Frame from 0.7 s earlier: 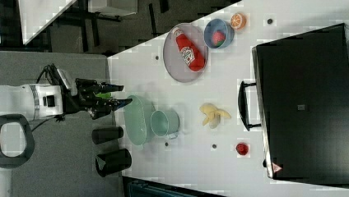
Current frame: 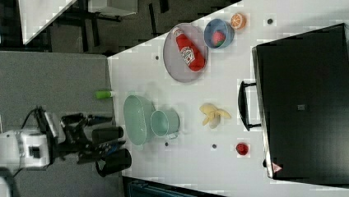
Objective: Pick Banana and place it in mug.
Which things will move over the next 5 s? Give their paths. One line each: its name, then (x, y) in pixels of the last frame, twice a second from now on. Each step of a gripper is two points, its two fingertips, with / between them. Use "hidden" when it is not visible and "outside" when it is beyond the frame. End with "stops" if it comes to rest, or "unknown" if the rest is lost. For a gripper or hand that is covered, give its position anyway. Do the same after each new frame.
peeled yellow toy banana: (214, 115) (214, 115) (214, 115) (214, 115) (212, 111) (201, 109) (171, 113) (141, 116) (140, 121) (146, 127) (152, 129)
black robot gripper: (112, 119)/(125, 142) (144, 116)/(156, 135) (175, 114)/(186, 128) (207, 112)/(217, 121) (209, 110)/(216, 115) (199, 111)/(204, 113) (169, 114)/(174, 116) (140, 117)/(144, 120) (138, 123)/(143, 125) (144, 128)/(149, 130) (146, 129)/(151, 133)

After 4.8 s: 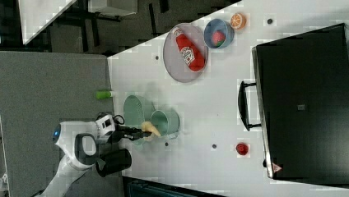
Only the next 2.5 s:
peeled yellow toy banana: (149, 131) (156, 127) (162, 122) (164, 121) stops
black robot gripper: (148, 132)/(152, 134) (143, 125)/(150, 131) (139, 118)/(148, 129) (122, 109)/(133, 127) (115, 109)/(127, 134) (117, 113)/(129, 141)

